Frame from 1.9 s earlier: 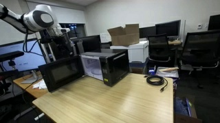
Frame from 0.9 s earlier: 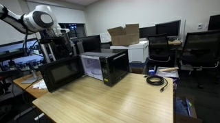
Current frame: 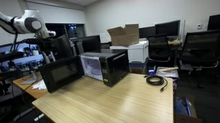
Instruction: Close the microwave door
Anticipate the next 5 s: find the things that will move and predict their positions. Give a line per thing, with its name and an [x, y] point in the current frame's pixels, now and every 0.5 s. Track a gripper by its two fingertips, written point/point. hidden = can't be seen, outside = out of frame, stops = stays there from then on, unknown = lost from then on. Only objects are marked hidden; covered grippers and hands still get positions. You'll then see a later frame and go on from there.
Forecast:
black microwave door: [63, 72] [63, 72] [63, 72] [64, 73] [64, 73] [66, 73] [68, 74] [72, 74] [77, 73] [85, 71] [87, 71]
black robot gripper: [52, 62]/[56, 60] [51, 63]/[53, 62] [50, 65]/[52, 64] [51, 66]/[53, 65] [53, 67]/[54, 66] [53, 66]/[55, 65] [56, 66]/[57, 65] [61, 65]/[62, 65] [64, 65]/[66, 64] [65, 64]/[67, 64] [70, 63]/[72, 63]

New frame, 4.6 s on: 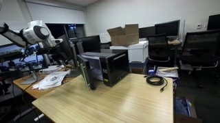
black microwave door: [86, 71] [87, 70] [89, 70] [90, 69] stops
black robot gripper: [65, 64]/[67, 64] [71, 63]/[73, 63] [77, 62]/[79, 62] [86, 62]/[88, 61] [90, 61]/[92, 60] [88, 61]/[89, 60] [83, 58]/[85, 58] [79, 55]/[81, 54] [72, 57]/[74, 56] [66, 59]/[68, 58] [63, 60]/[65, 59]

